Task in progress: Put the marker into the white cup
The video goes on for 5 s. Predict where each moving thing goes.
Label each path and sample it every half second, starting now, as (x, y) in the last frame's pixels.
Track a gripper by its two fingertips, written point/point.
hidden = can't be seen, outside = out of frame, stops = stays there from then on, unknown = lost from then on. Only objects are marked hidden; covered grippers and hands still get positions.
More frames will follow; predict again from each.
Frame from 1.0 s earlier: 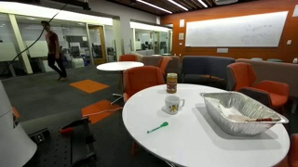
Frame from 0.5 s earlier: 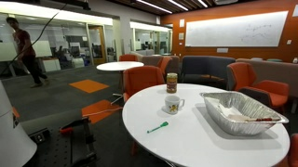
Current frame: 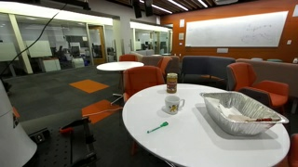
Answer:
green marker: (157, 128) (157, 128) (157, 128) (157, 128) (157, 128) (157, 128) (158, 127) (160, 119) (150, 90) (153, 90) (161, 89)
gripper: (150, 17)/(140, 18) (153, 73)/(141, 67) (153, 102)/(142, 95) (157, 118)/(146, 109) (159, 125)/(149, 117) (160, 131)/(151, 123) (158, 131)/(155, 128) (159, 122)/(158, 121) (149, 91)/(147, 90) (151, 92)/(150, 90) (160, 88)/(160, 87)

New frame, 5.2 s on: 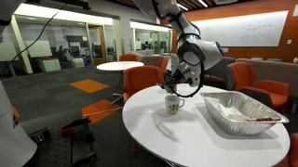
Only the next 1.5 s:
green marker: (165, 88) (167, 93) (174, 101) (176, 101)
gripper: (162, 89)/(163, 87) (164, 92)/(164, 90) (167, 96)/(170, 91) (173, 84)/(173, 75)

